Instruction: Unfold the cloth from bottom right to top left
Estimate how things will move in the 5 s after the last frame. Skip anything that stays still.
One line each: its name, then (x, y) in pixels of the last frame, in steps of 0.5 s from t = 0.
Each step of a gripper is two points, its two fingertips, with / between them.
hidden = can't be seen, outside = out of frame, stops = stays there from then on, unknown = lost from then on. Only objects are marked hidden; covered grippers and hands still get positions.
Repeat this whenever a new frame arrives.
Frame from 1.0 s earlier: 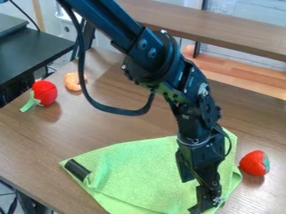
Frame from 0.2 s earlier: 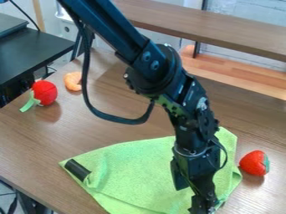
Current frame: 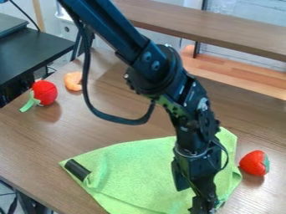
green cloth: (159, 177) (159, 177) (159, 177) (160, 178) (161, 179) (160, 178) (161, 173) (162, 167) (164, 163) (162, 159) (161, 154)
black robot gripper: (182, 190)/(201, 212) (190, 190)/(209, 212) (194, 197)/(214, 212) (201, 211)/(210, 212) (195, 207)/(199, 211) (169, 179)/(172, 183) (160, 149)/(163, 152) (155, 118)/(158, 120) (156, 103)/(160, 105) (154, 90)/(157, 93) (154, 79)/(157, 82)

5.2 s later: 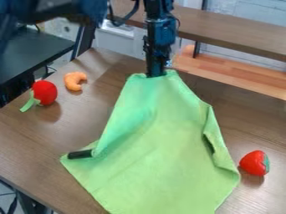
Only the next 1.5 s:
black robot gripper: (154, 75)/(156, 77) (155, 70)/(157, 74) (149, 75)/(153, 84) (144, 79)/(149, 94)

